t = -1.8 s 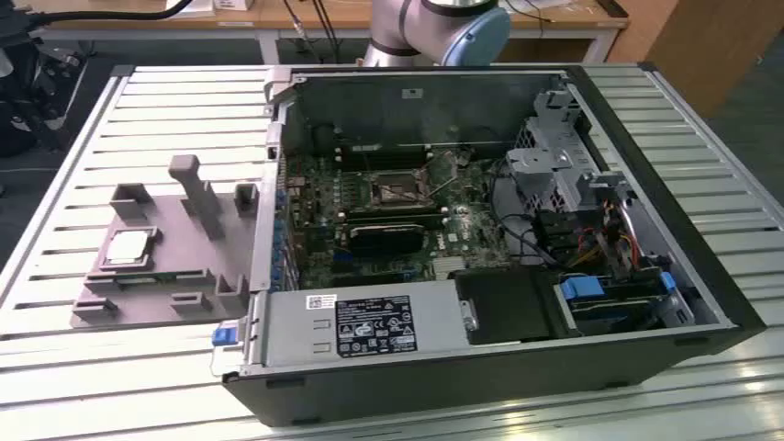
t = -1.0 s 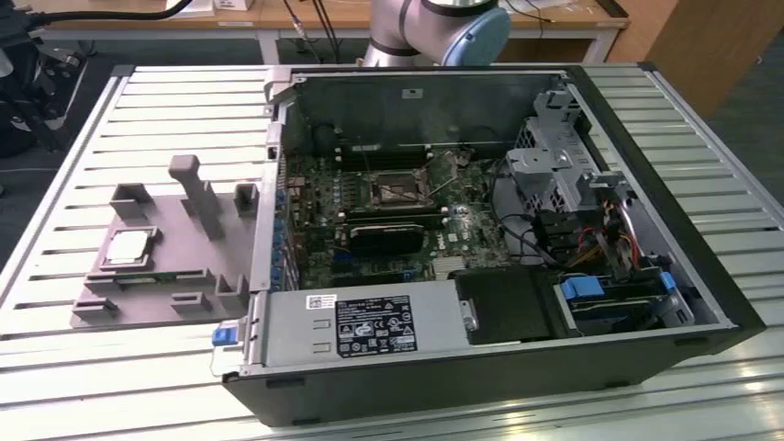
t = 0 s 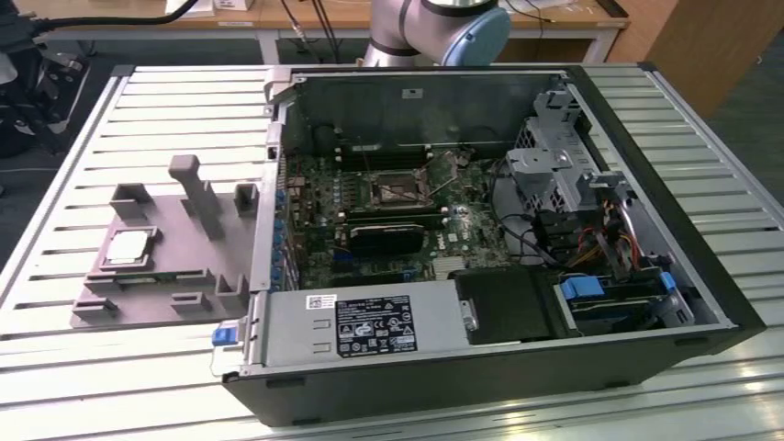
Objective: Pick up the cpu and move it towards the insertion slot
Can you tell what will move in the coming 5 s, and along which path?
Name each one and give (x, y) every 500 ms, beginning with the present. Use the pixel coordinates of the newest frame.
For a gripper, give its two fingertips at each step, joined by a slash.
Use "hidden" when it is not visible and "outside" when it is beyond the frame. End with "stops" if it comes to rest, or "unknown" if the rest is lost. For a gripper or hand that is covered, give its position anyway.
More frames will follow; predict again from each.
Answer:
black two-finger gripper: (55, 153)/(62, 152) (60, 159)/(69, 158) (65, 165)/(74, 164) (69, 171)/(78, 170) (73, 178)/(82, 176) (78, 184)/(86, 183) (82, 190)/(90, 189) (85, 195)/(94, 193) (89, 200)/(98, 199) (93, 205)/(102, 204) (97, 211)/(106, 209)

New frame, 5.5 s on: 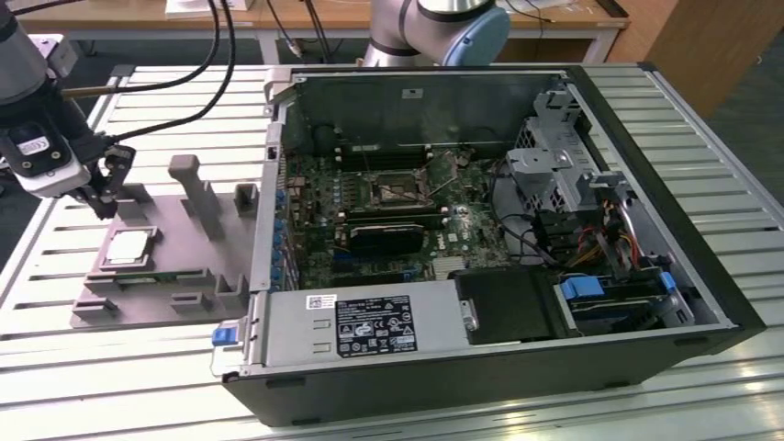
black two-finger gripper: (102, 217)/(110, 216) (105, 222)/(113, 221) (107, 227)/(116, 226) (109, 231)/(117, 230) (111, 235)/(119, 234) (112, 240)/(121, 238) (114, 244)/(122, 243) (114, 246)/(123, 244) stops

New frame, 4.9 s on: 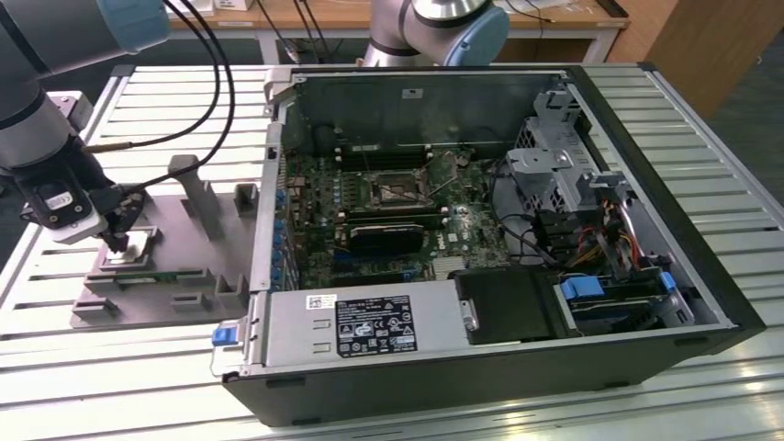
black two-finger gripper: (115, 251)/(124, 250) (109, 251)/(129, 249) (103, 250)/(135, 248) (97, 250)/(140, 247) (94, 250)/(144, 246) (96, 250)/(146, 246) (96, 251)/(147, 247) stops

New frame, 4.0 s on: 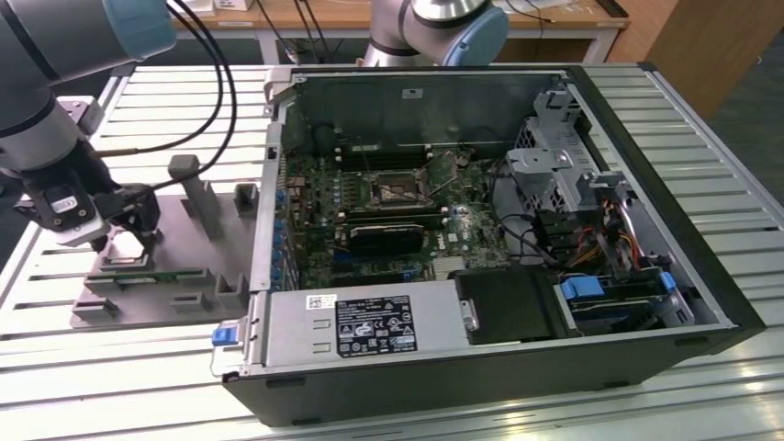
silver square CPU chip: (127, 246) (127, 246) (127, 246) (126, 246) (125, 245) (123, 242) (121, 239) (117, 234) (111, 227) (105, 219) (97, 210)
black two-finger gripper: (99, 250)/(149, 246) (101, 250)/(149, 247) (103, 251)/(148, 247) (104, 251)/(147, 247) (105, 250)/(146, 246) (103, 247)/(143, 244) (101, 245)/(141, 241) (97, 240)/(137, 236) (92, 234)/(133, 230) (84, 226)/(127, 222) (76, 216)/(121, 213)

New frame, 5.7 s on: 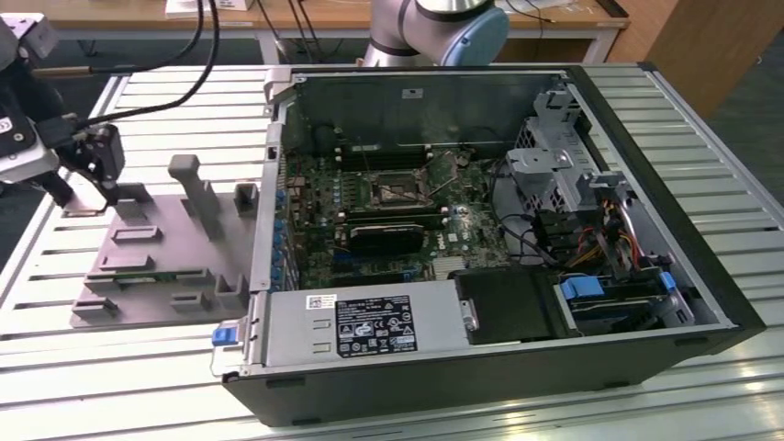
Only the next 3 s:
silver square CPU chip: (87, 197) (76, 185) (65, 172) (53, 158) (41, 143) (32, 132) (26, 124)
black two-finger gripper: (64, 203)/(113, 200) (53, 191)/(103, 187) (41, 177)/(92, 173) (29, 162)/(83, 160) (17, 148)/(73, 144) (9, 136)/(65, 133) (2, 127)/(59, 125)

